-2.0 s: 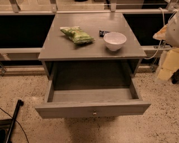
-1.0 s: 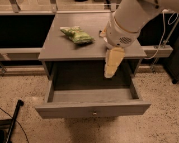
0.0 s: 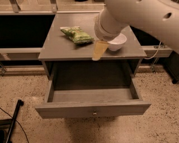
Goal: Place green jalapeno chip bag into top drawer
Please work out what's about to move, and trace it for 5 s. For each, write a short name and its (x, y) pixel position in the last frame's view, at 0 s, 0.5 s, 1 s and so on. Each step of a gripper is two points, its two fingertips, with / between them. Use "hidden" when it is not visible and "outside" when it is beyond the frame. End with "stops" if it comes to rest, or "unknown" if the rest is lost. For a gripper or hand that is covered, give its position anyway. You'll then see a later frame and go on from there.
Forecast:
green jalapeno chip bag: (77, 35) (77, 35) (77, 35) (77, 35) (77, 35) (77, 35) (77, 35) (77, 34) (74, 35) (81, 39) (86, 44)
robot gripper with yellow fingers: (95, 20)/(95, 59) (94, 10)/(95, 52) (91, 9)/(91, 51) (83, 22)/(82, 47) (77, 29)/(77, 45) (74, 32)/(75, 46) (73, 34)/(74, 43) (73, 35)/(73, 38) (74, 30)/(74, 34) (78, 24)/(79, 29) (83, 24)/(84, 31)

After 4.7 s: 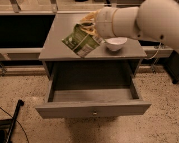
green jalapeno chip bag: (83, 41) (87, 45) (90, 50) (95, 58) (105, 75) (109, 80) (110, 79) (105, 80) (100, 81) (98, 81) (96, 82)
robot gripper with yellow fingers: (79, 22)/(81, 28) (85, 25)/(86, 32) (91, 28)/(91, 36) (97, 38)/(97, 45) (103, 59)/(106, 65) (108, 65)/(111, 71) (109, 67)/(112, 73) (104, 69)/(107, 73) (98, 70)/(101, 74) (96, 71)/(99, 75) (95, 72)/(97, 76)

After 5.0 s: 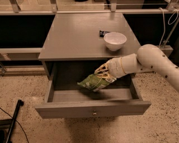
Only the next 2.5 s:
green jalapeno chip bag: (96, 82) (96, 82) (96, 82) (98, 86) (99, 90) (100, 93)
robot gripper with yellow fingers: (95, 72)/(97, 76) (95, 73)/(97, 77) (95, 73)/(97, 77) (94, 62)/(102, 87) (98, 56)/(109, 91) (103, 54)/(115, 91)

